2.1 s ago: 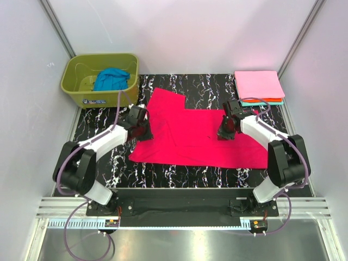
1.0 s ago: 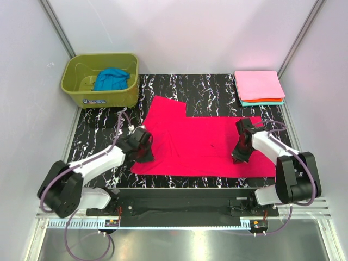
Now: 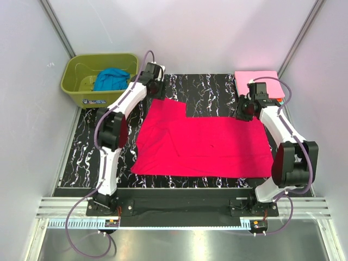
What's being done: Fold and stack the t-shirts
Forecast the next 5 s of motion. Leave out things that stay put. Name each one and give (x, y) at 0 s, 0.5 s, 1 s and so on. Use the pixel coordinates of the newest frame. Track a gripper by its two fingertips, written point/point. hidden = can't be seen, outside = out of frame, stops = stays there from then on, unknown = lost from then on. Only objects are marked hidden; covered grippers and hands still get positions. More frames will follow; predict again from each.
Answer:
left gripper: (159, 99)/(164, 100) (151, 101)/(157, 100) (155, 100)/(159, 100) (158, 101)/(159, 100) (159, 98)/(160, 98) (159, 97)/(160, 96) (156, 95)/(158, 94) (152, 99)/(154, 98) (149, 102)/(151, 101) (148, 108)/(150, 107) (150, 109)/(151, 108)
right gripper: (233, 117)/(239, 120) (232, 115)/(238, 119) (251, 110)/(256, 115) (260, 114)/(265, 119) (260, 113)/(264, 118) (260, 115)/(263, 119) (260, 115)/(264, 118) (264, 114)/(267, 117) (267, 116)/(270, 119) (268, 116)/(272, 121) (261, 114)/(265, 119)

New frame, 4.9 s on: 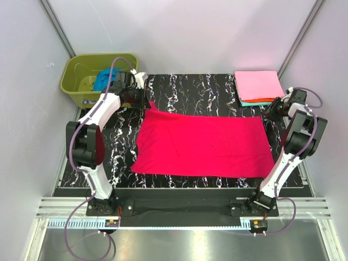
red t-shirt: (202, 145) (202, 145) (202, 146) (202, 146) (202, 146) (203, 146) (204, 149) (204, 151) (204, 153) stops
left gripper: (150, 109)/(151, 108) (150, 110)/(152, 109) (151, 111)/(152, 110) (151, 111)/(153, 110) (152, 111)/(153, 110) (151, 114)/(153, 113) (147, 120)/(149, 119) (144, 127)/(146, 126) (144, 137)/(146, 135) (146, 144)/(147, 142) (144, 147)/(146, 145)
right gripper: (262, 114)/(265, 119) (261, 114)/(264, 118) (260, 115)/(264, 118) (259, 115)/(262, 118) (260, 116)/(262, 118) (263, 116)/(264, 117) (269, 122)/(270, 123) (272, 128)/(273, 130) (272, 134)/(274, 137) (273, 139)/(276, 143) (272, 143)/(276, 147)

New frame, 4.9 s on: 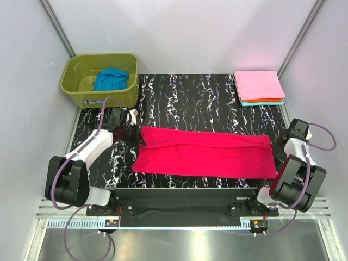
left gripper: (145, 147)/(146, 145) (144, 148)/(145, 146) (144, 153)/(146, 151) (145, 156)/(147, 154) (145, 159)/(148, 157) (145, 157)/(148, 155) (142, 159)/(145, 155) (136, 164)/(140, 159) (134, 165)/(138, 160) (134, 171)/(138, 166) (134, 163)/(139, 158)
right gripper: (272, 142)/(276, 147) (273, 145)/(276, 150) (272, 146)/(275, 151) (271, 144)/(275, 150) (268, 146)/(271, 152) (263, 145)/(267, 151) (256, 144)/(262, 149) (251, 147)/(258, 152) stops

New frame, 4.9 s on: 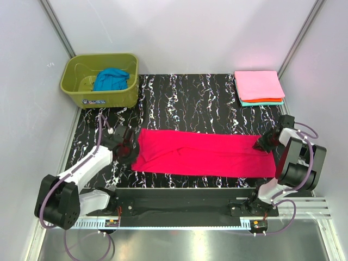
red t-shirt: (204, 154) (204, 154) (204, 154) (204, 154) (210, 148) (214, 140) (215, 136) (214, 136) (202, 136) (187, 139) (182, 141)
left gripper: (133, 164)/(138, 159) (141, 154)/(146, 150) (144, 149)/(149, 145) (147, 145)/(153, 140) (160, 128)/(165, 123) (171, 108)/(176, 104) (192, 117)/(198, 115) (207, 143)/(212, 141) (187, 145)/(192, 143) (164, 138)/(169, 136) (155, 135)/(160, 133)
right gripper: (252, 147)/(259, 151) (254, 144)/(261, 149) (256, 139)/(262, 144) (258, 133)/(263, 139) (258, 125)/(263, 130) (258, 117)/(263, 123) (259, 115)/(265, 122) (260, 117)/(265, 123) (258, 117)/(263, 124) (239, 118)/(245, 124) (211, 107)/(217, 113)

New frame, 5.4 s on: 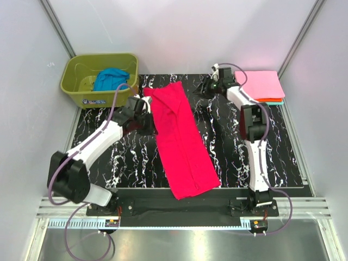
red t-shirt: (182, 141) (182, 141) (183, 140) (191, 137) stops
left gripper: (154, 135)/(158, 133) (154, 137)/(158, 135) (155, 139)/(160, 137) (157, 142)/(161, 141) (161, 154)/(165, 152) (166, 166)/(171, 165) (171, 178)/(176, 177) (166, 181)/(170, 180) (172, 179)/(176, 177) (171, 171)/(176, 170) (170, 151)/(175, 150)
right gripper: (192, 92)/(198, 97) (183, 92)/(188, 96) (186, 92)/(189, 95) (207, 93)/(209, 96) (212, 108)/(215, 111) (214, 125)/(218, 129) (215, 143)/(221, 147) (213, 163)/(217, 168) (212, 174)/(216, 179) (211, 160)/(215, 165) (207, 137)/(212, 141)

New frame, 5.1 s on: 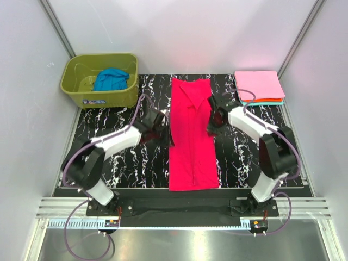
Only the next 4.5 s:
red t-shirt: (192, 136) (191, 132) (189, 128) (189, 128) (189, 128) (189, 128) (189, 128) (190, 129) (190, 129) (191, 132)
left gripper: (170, 147)/(175, 145) (173, 128)/(177, 126) (175, 113)/(179, 112) (170, 120)/(175, 118) (165, 160)/(169, 158) (164, 176)/(168, 173) (164, 179)/(167, 177) (166, 179)/(167, 178) (168, 180)/(169, 179) (168, 184)/(170, 182)
right gripper: (207, 132)/(211, 136) (200, 116)/(204, 120) (195, 104)/(199, 107) (204, 113)/(209, 117) (214, 157)/(219, 163) (213, 172)/(218, 177) (211, 174)/(215, 178) (212, 176)/(214, 178) (213, 176)/(214, 178) (215, 178)/(217, 180)

